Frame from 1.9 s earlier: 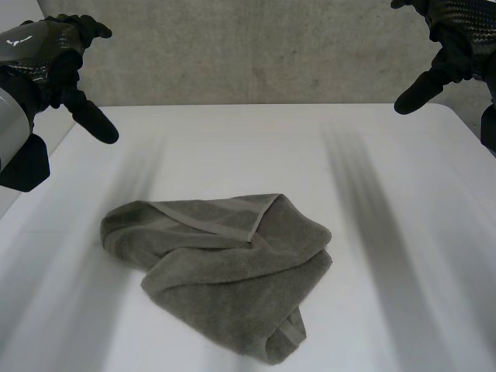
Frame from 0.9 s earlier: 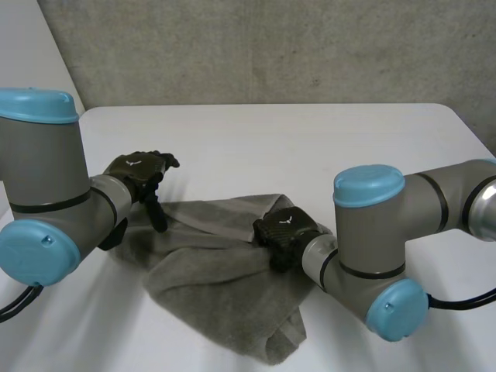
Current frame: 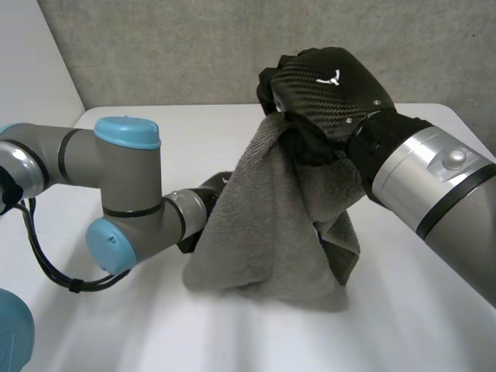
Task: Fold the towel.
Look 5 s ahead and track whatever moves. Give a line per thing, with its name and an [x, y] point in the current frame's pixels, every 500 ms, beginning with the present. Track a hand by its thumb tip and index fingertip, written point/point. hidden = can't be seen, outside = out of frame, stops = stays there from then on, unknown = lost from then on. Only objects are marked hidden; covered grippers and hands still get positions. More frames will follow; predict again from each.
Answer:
gray towel: [274, 219] [285, 141] [266, 206] [266, 217] [270, 214] [250, 198] [226, 129] [235, 163] [253, 227] [260, 253] [262, 226]
left hand: [240, 229]/[258, 195] [157, 115]/[167, 105] [157, 174]/[165, 130] [206, 195]/[218, 156] [269, 208]/[286, 183] [244, 175]/[258, 157] [182, 92]/[188, 77] [183, 132]/[197, 100] [201, 205]/[227, 152] [203, 247]/[236, 202] [190, 226]/[220, 199]
right hand: [284, 138]/[269, 115] [285, 33]/[273, 12] [292, 195]/[261, 132] [324, 236]/[296, 166] [363, 247]/[343, 177] [304, 223]/[299, 192] [301, 95]/[294, 74] [318, 125]/[308, 103] [337, 199]/[323, 177] [344, 229]/[328, 207] [349, 200]/[336, 178]

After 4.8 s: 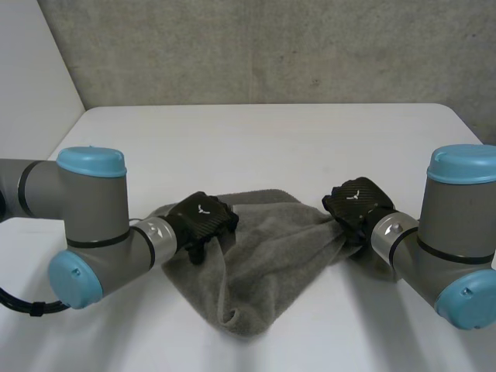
gray towel: [260, 253] [265, 185] [271, 118] [276, 178] [286, 245] [291, 239] [282, 225] [263, 216] [245, 207] [236, 203] [235, 201]
left hand: [198, 260]/[233, 230] [178, 176]/[201, 152] [157, 93]/[169, 74] [155, 156]/[164, 142] [156, 218]/[165, 205] [150, 185]/[159, 169] [142, 169]/[153, 144] [131, 210]/[145, 164] [121, 251]/[138, 184] [118, 265]/[135, 201] [121, 260]/[135, 215]
right hand: [343, 229]/[328, 208] [358, 155]/[347, 133] [372, 81]/[367, 59] [370, 174]/[360, 157] [353, 230]/[323, 196] [303, 185]/[276, 149] [272, 170]/[258, 146] [299, 204]/[283, 181] [326, 238]/[309, 216] [337, 243]/[321, 222] [338, 228]/[324, 208]

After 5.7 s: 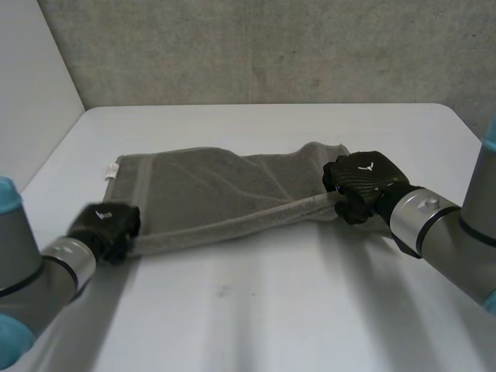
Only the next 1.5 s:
gray towel: [233, 198] [235, 155] [238, 112] [240, 77]
left hand: [124, 253]/[136, 236] [123, 197]/[134, 180] [123, 140]/[132, 125] [122, 95]/[130, 81]
right hand: [339, 208]/[328, 188] [349, 166]/[338, 146] [360, 125]/[348, 104] [369, 91]/[357, 70]

